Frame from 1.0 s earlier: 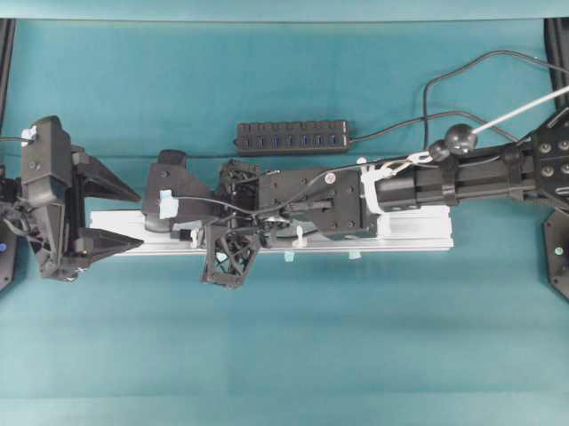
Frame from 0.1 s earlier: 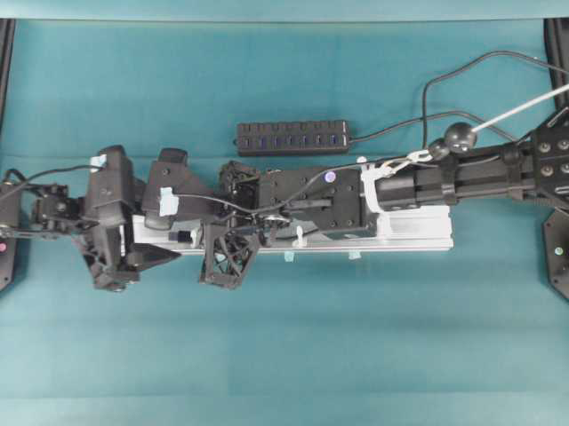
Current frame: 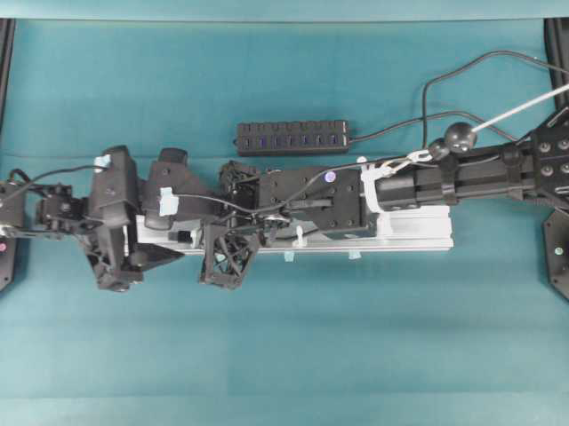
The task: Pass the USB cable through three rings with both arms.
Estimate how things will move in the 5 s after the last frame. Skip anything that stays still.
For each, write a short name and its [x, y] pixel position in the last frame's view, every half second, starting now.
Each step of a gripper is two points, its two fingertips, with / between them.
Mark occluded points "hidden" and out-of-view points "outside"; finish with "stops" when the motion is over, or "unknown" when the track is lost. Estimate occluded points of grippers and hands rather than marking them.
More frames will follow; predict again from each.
black USB cable: [411, 170] [411, 170] [411, 170] [410, 171] [409, 172] [405, 177] [403, 178] [402, 180] stops
robot's left gripper: [179, 214]/[183, 260] [183, 217]/[187, 261] [184, 232]/[185, 245] [182, 233]/[183, 246] [179, 232]/[180, 244] [159, 233]/[160, 245] [154, 225]/[155, 238] [154, 225]/[154, 238] [152, 221]/[152, 235] stops
robot's right gripper: [202, 239]/[202, 237] [201, 240]/[201, 238] [200, 239]/[201, 237] [203, 246]/[204, 238] [217, 269]/[227, 216] [240, 252]/[250, 198] [266, 241]/[276, 186] [291, 227]/[301, 170] [308, 227]/[317, 170] [340, 227]/[348, 172] [361, 226]/[367, 171]

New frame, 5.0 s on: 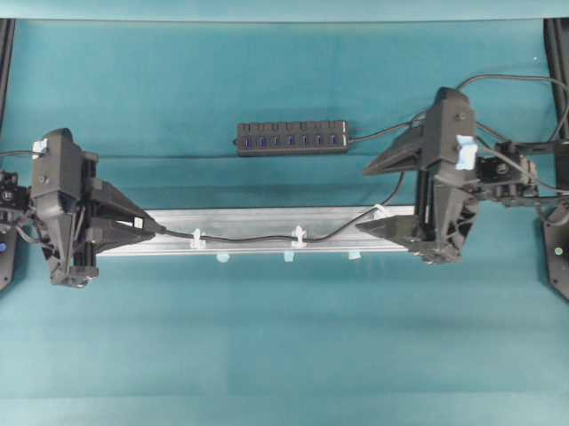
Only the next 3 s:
robot's right gripper: [361, 226]/[367, 172] [378, 226]/[383, 170] [382, 228]/[387, 173] [383, 233]/[387, 176] [383, 233]/[386, 177] [380, 233]/[384, 176] [373, 245]/[372, 184]

